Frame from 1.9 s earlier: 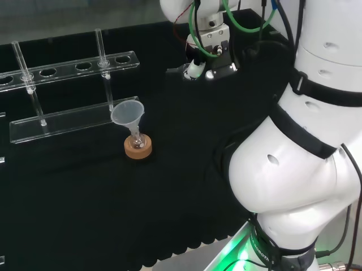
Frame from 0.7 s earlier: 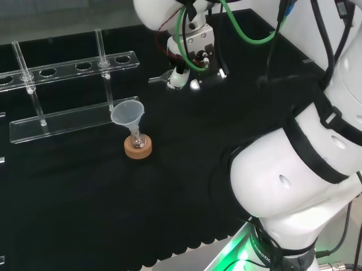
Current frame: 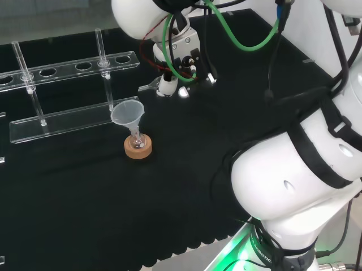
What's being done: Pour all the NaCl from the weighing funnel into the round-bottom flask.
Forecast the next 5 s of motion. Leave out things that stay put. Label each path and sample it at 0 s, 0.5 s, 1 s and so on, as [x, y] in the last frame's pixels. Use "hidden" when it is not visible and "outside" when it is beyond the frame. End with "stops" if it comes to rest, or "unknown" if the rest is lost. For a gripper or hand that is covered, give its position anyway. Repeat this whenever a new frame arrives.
clear glass weighing funnel: [155, 85] [153, 91] [151, 94] [149, 95] [148, 95] [148, 95] [147, 95] stops
robot's hand: [167, 85] [166, 91] [165, 93] [162, 93] [163, 92] [163, 91] [161, 91] [160, 90] [161, 89] stops

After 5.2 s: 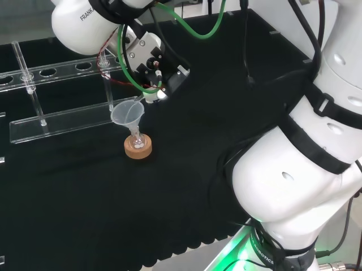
clear glass weighing funnel: [144, 95] [143, 95] [142, 95] [140, 95] [139, 94] [133, 90] [135, 80] [144, 86] [134, 95] [132, 98] hidden
robot's hand: [158, 88] [157, 88] [156, 86] [154, 85] [154, 83] [144, 80] [148, 65] [165, 73] [148, 78] stops

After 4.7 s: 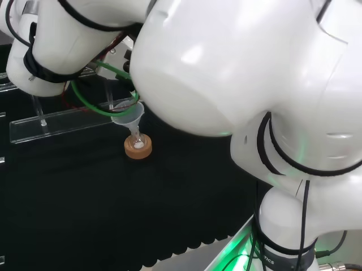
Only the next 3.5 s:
clear glass weighing funnel: [133, 99] hidden hidden hidden hidden hidden hidden [157, 58]
robot's hand: [148, 80] [148, 79] [150, 78] [145, 78] [148, 78] [152, 75] [158, 67] [167, 58]

